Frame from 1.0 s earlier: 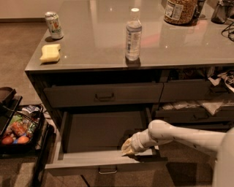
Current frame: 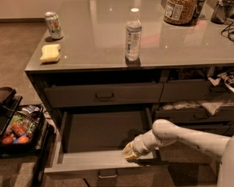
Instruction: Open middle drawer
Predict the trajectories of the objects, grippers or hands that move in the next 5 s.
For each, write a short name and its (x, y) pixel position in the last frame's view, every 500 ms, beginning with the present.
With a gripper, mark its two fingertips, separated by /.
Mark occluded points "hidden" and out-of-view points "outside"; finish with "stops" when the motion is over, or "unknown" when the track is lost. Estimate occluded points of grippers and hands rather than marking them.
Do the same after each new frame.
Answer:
gray drawer with metal handle: (106, 144) (106, 145) (106, 147) (107, 149) (107, 151) (107, 153) stops
robot gripper: (122, 156)/(125, 159) (123, 160)/(125, 163) (121, 164)/(124, 166) (121, 169)/(125, 171) (123, 174)/(126, 176) (123, 177)/(126, 181) (123, 175)/(126, 179) (122, 167)/(125, 170) (122, 149)/(125, 152) (125, 142)/(127, 145) (127, 135)/(129, 138)

